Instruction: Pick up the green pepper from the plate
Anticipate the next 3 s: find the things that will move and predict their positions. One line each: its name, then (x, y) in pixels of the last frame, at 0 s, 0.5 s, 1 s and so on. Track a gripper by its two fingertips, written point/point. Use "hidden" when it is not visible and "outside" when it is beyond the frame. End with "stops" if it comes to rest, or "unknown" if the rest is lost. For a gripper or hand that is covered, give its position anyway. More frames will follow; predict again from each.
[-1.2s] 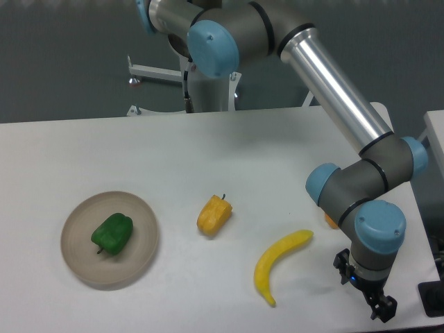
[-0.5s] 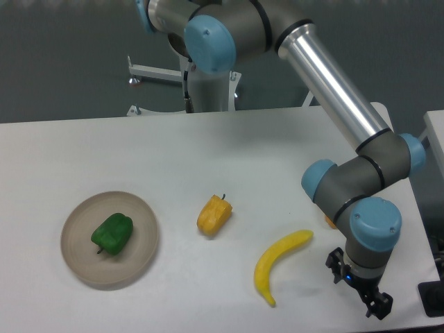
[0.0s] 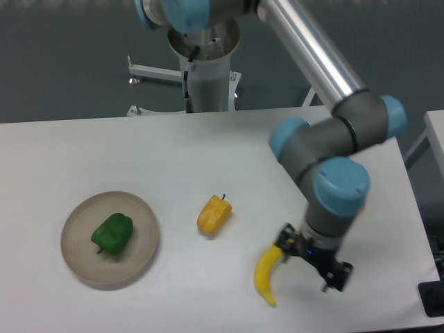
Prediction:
gripper: (327, 288)/(290, 261) (238, 258)/(199, 239) (166, 233)/(130, 217) (137, 231)/(104, 212) (131, 235)/(99, 216) stops

